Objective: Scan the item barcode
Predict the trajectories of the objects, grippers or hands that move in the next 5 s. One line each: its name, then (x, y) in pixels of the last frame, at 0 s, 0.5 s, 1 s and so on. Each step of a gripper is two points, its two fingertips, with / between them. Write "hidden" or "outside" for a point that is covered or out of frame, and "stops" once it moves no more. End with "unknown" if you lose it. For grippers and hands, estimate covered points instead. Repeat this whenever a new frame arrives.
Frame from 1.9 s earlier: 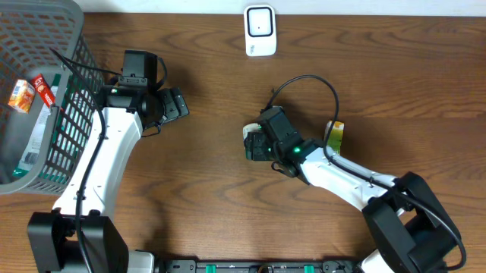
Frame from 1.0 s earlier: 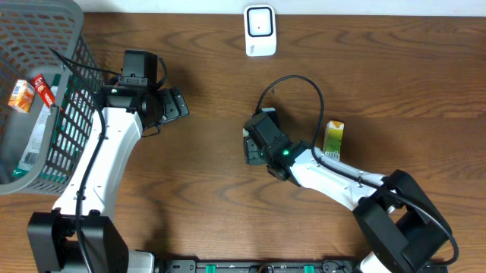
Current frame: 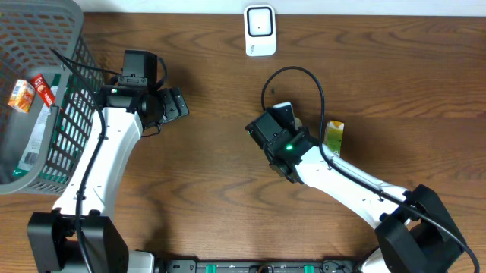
white jar with green lid: (292, 136) hidden hidden hidden hidden (304, 152) hidden hidden (305, 152) stops
robot's right gripper: (281, 141)/(302, 136) (282, 124)/(304, 122) (283, 139)/(304, 137) (286, 147)/(311, 145) (278, 138)/(312, 134) (275, 126)/(282, 124) (271, 147)/(274, 146) (283, 146)/(287, 144) (278, 122)/(291, 119) (363, 107)/(402, 120) (383, 114)/(423, 130)

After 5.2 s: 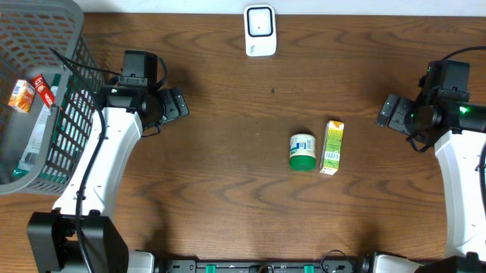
small orange packet: (22, 96) (22, 96) (22, 96) (22, 96) (22, 96) (22, 96) (22, 96) (22, 96) (23, 96) (20, 92) (15, 85)
robot's left gripper: (147, 120)/(181, 107) (147, 120)/(181, 107) (147, 117)/(175, 107) (8, 40)/(45, 16) outside/(8, 51) (1, 95)/(30, 88) (12, 98)/(39, 93) (8, 94)/(34, 90) (11, 98)/(27, 96) (19, 101)/(29, 100) (2, 84)/(6, 83)

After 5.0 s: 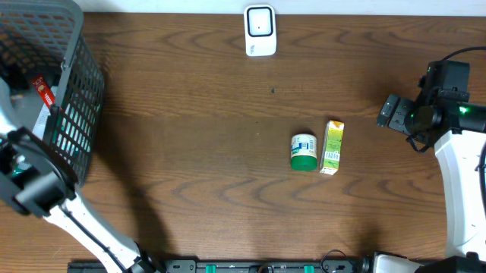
small orange packet: (15, 85) hidden (141, 77) hidden hidden hidden hidden (274, 149) stops
robot's left gripper: (2, 84)/(6, 83) (2, 57)/(7, 54) (204, 109)/(208, 109) (263, 153)/(267, 154) (263, 150)/(271, 151) (261, 152)/(282, 154) (266, 137)/(280, 139) (246, 130)/(247, 130) (260, 150)/(261, 150) (265, 154)/(266, 154) (265, 154)/(266, 154)

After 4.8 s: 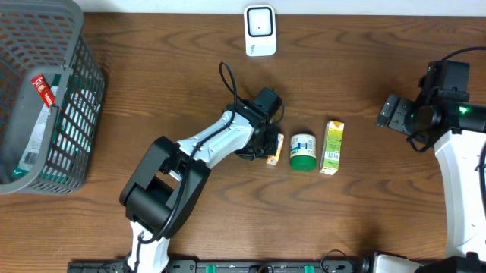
red stick sachet: (46, 93) (46, 93) (46, 93) (46, 93) (46, 93) (46, 93) (46, 93) hidden (9, 68) (77, 77) (201, 109)
robot's left gripper: (265, 154)/(266, 154) (265, 154)/(266, 154) (228, 117)/(248, 115) (38, 57)/(62, 38) outside/(8, 62) (25, 90)/(36, 79) (40, 97)/(48, 90) (48, 102)/(55, 96) (30, 81)/(31, 80) (73, 69)/(74, 68) (214, 124)/(215, 124)

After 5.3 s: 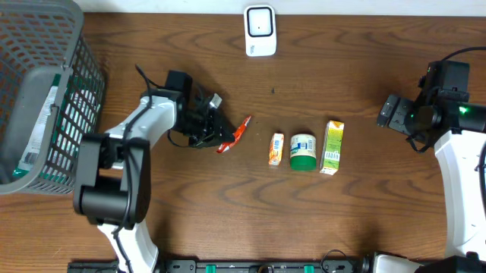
red stick sachet: (235, 136) (234, 138) (232, 141) (231, 142) (231, 143) (231, 143) (230, 144) (230, 145) hidden hidden hidden
robot's left gripper: (233, 140)/(234, 140) (221, 141)/(234, 137) (232, 123)/(237, 124) (235, 140)/(237, 140) (232, 142)/(238, 144) (231, 146)/(237, 148) (229, 145)/(240, 150) (224, 148)/(237, 153) (224, 152)/(235, 156) (224, 150)/(235, 155) (221, 147)/(233, 151)

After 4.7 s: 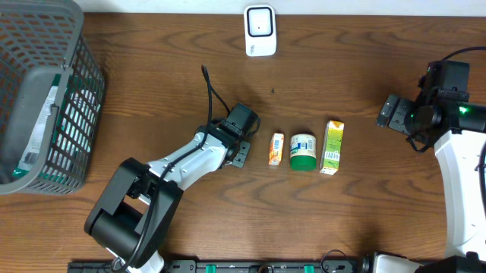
red stick sachet: hidden hidden hidden (243, 146) (243, 146) (246, 143) (252, 137) (256, 125) (256, 118) stops
robot's left gripper: (224, 149)/(235, 154) (223, 146)/(229, 148) (226, 147)/(227, 147) (243, 148)/(244, 148) (239, 150)/(254, 154) (242, 147)/(243, 148) (251, 142)/(252, 142) (255, 125)/(255, 124) stops

